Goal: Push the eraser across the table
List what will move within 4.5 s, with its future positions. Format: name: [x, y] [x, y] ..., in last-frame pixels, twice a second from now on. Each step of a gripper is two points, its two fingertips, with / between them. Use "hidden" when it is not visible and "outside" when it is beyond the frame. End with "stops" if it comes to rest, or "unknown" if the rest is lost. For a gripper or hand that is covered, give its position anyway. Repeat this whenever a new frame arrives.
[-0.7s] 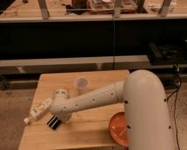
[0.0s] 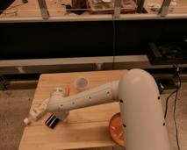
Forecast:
black and white striped eraser: [53, 121] [53, 120] [53, 119] [52, 119] [51, 118] [51, 118] stops
robot gripper: [60, 119]/[54, 114] [60, 119]/[54, 114] [60, 118]/[54, 113] [60, 116]/[54, 112] [59, 115]/[53, 111] [59, 115]/[52, 110] stops

